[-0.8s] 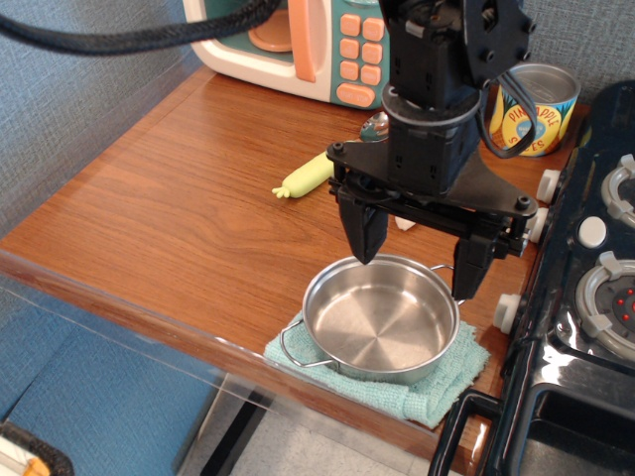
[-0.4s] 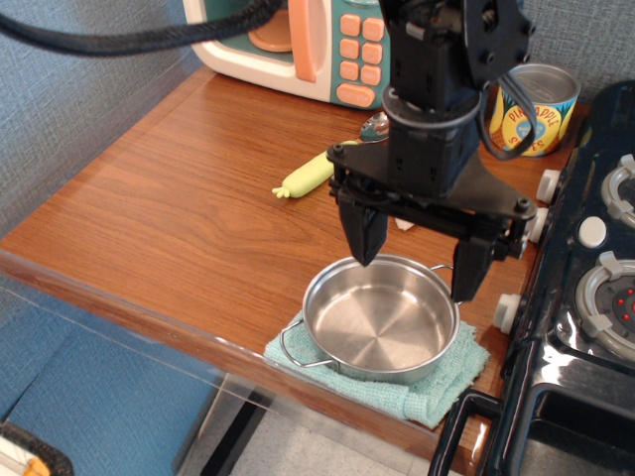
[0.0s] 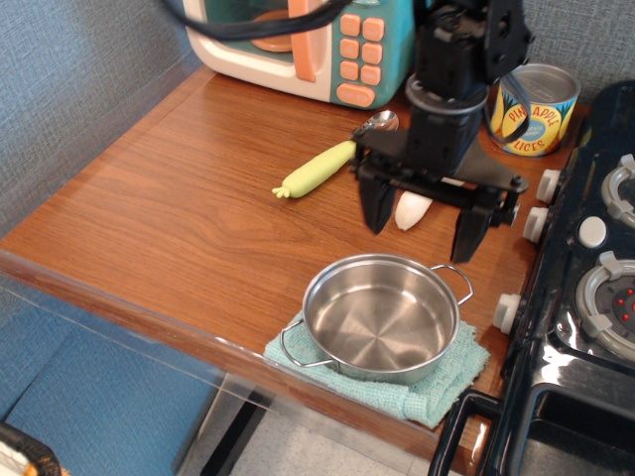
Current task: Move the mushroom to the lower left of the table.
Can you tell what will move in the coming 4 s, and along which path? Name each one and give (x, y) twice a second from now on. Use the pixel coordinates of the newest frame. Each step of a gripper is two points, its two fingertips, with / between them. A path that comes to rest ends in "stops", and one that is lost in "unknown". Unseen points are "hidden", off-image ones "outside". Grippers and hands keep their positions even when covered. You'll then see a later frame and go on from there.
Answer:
brown and white toy mushroom: (425, 185) (425, 185) (426, 186) (398, 183) (272, 163) (153, 166) (108, 193) (93, 214) (91, 216)
black robot gripper: (376, 233)/(458, 263) (372, 211)/(443, 231) (390, 211)/(436, 224) (369, 212)/(401, 222) (229, 186)/(260, 202) (108, 192)/(138, 209) (66, 216)/(94, 233) (53, 229)/(85, 246) (32, 187)/(80, 214)

